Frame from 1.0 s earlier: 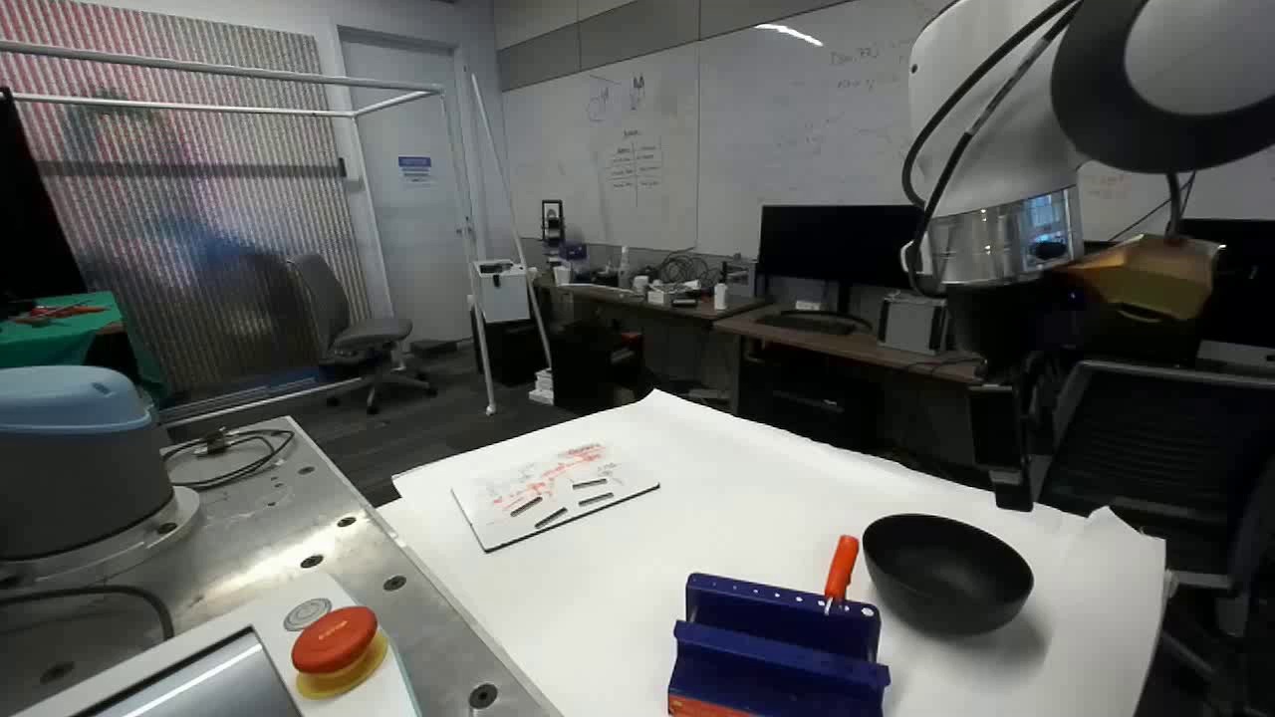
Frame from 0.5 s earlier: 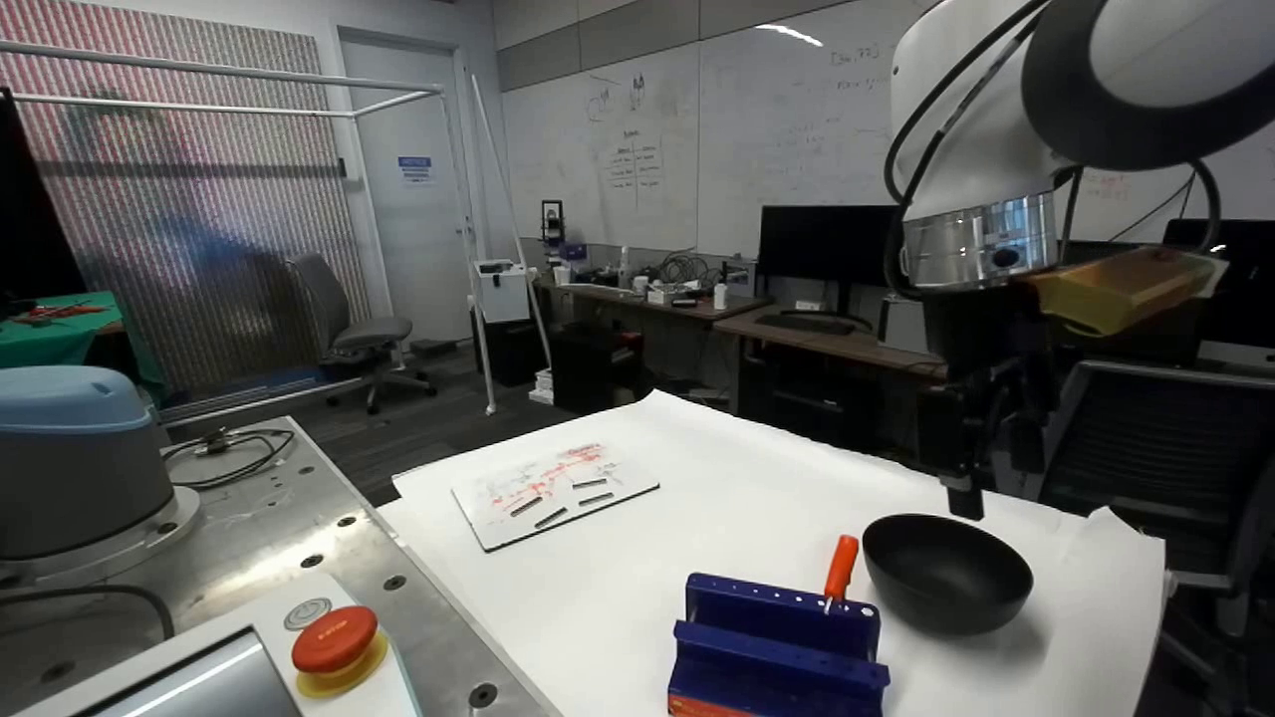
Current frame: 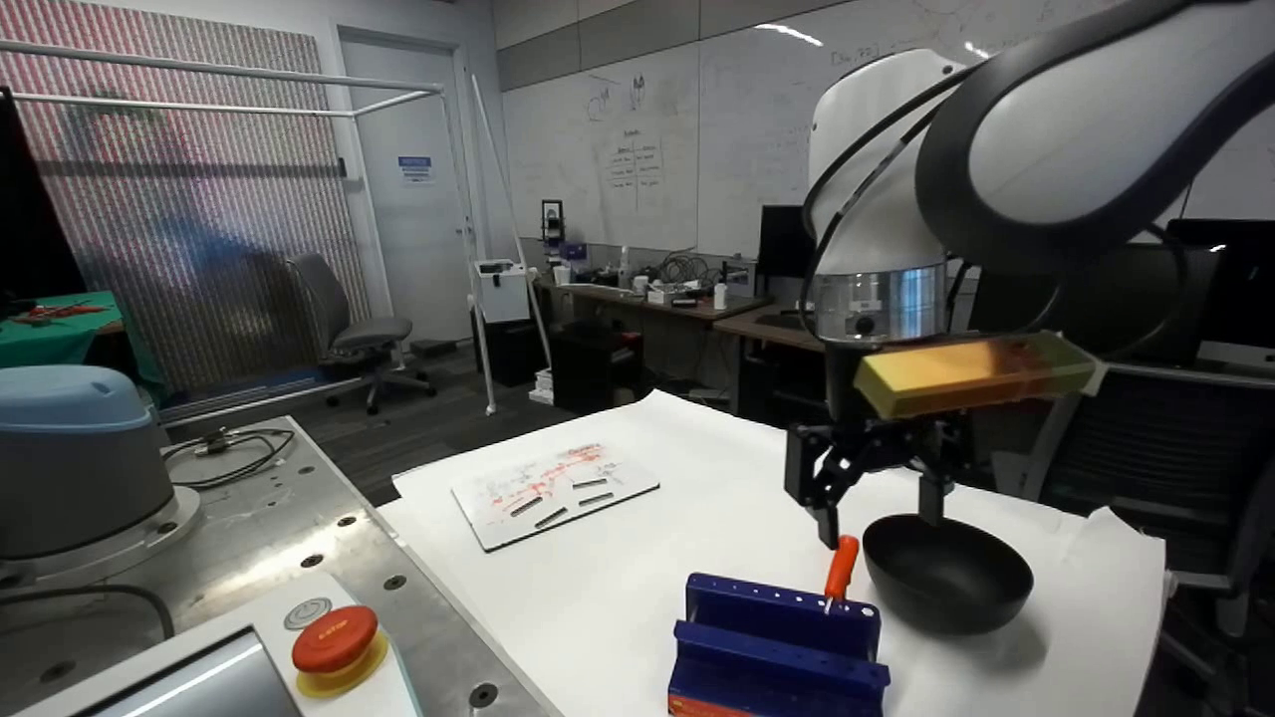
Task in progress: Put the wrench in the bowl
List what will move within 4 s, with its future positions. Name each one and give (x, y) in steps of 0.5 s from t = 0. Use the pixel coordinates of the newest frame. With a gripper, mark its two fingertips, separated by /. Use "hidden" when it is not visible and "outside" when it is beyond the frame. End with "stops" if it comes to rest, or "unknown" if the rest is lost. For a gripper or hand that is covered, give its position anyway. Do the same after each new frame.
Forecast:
orange-handled hex wrench: (841, 574) (841, 574) (841, 574) (856, 545) (871, 516) (921, 487) (928, 513) (900, 591) (899, 589)
gripper: (926, 522)/(833, 544) (890, 544)/(792, 547) (878, 579)/(823, 579) (858, 571)/(836, 572) (868, 518)/(843, 522) (957, 459)/(932, 463) (961, 509)/(940, 516) (931, 508)/(883, 525) (905, 463)/(830, 492)

